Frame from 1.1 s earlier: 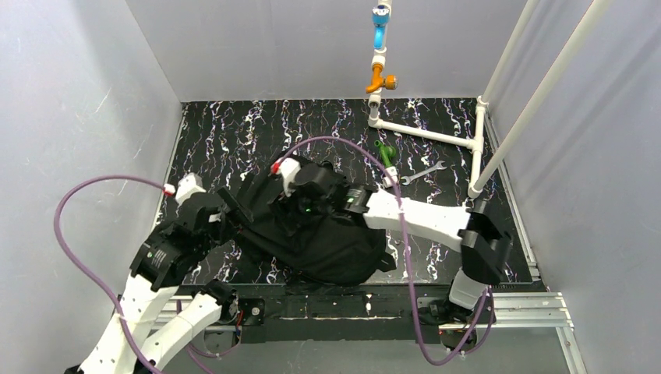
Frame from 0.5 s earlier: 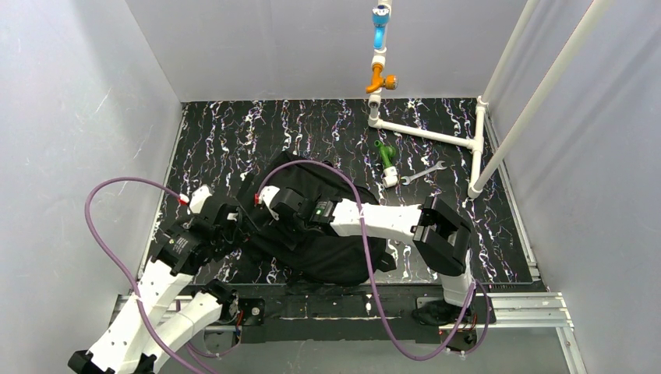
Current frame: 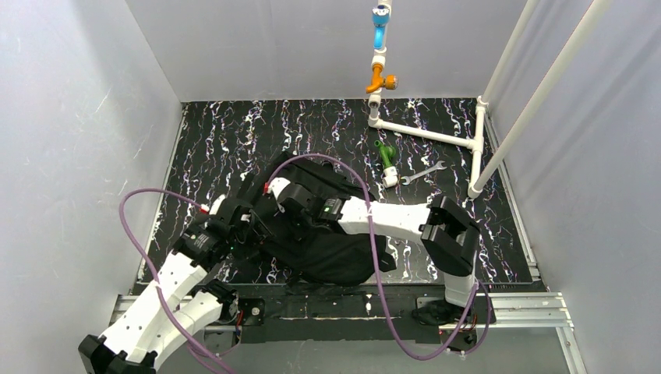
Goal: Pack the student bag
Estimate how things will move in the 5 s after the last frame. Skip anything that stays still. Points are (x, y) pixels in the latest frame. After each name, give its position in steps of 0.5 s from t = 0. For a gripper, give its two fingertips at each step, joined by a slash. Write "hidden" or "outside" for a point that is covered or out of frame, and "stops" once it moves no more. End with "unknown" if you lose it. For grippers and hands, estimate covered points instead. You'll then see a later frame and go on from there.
black backpack: (313, 220) (314, 218) (315, 216) (315, 214) (315, 214) (303, 206) (298, 178) (284, 168) (266, 145) (254, 110) (231, 136)
left gripper: (257, 226)/(252, 239) (276, 235)/(269, 246) (280, 239)/(272, 249) (279, 236)/(271, 247) (291, 214)/(274, 225) (354, 230)/(340, 248) (339, 193)/(329, 198) (315, 150)/(304, 153) (279, 91)/(267, 91) (264, 45)/(253, 45) (236, 72)/(223, 76)
right gripper: (272, 215)/(282, 226) (295, 214)/(303, 221) (318, 184)/(326, 187) (324, 158)/(332, 163) (379, 155)/(378, 179) (378, 196)/(380, 208) (348, 158)/(350, 165) (350, 123)/(361, 133) (362, 104)/(379, 118) (368, 136)/(378, 151) (366, 144)/(372, 158)

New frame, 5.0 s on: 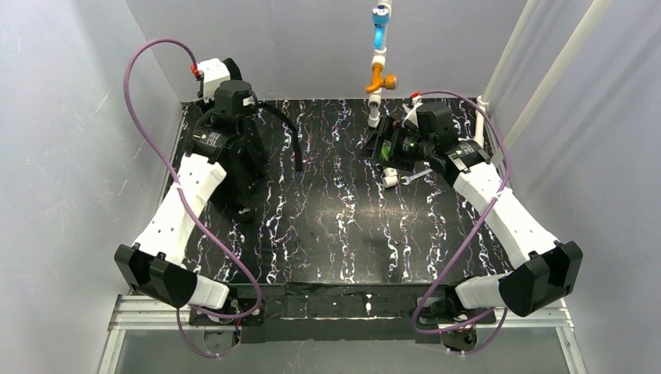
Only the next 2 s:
left gripper: (233, 74)/(220, 79) (200, 84)/(179, 90) (196, 81)/(169, 78) (172, 86)/(132, 86) (151, 92)/(102, 101)
right gripper: (366, 145)/(372, 158) (365, 151)/(371, 164) (372, 143)/(380, 157) (447, 119)/(449, 148) (509, 102)/(505, 146)

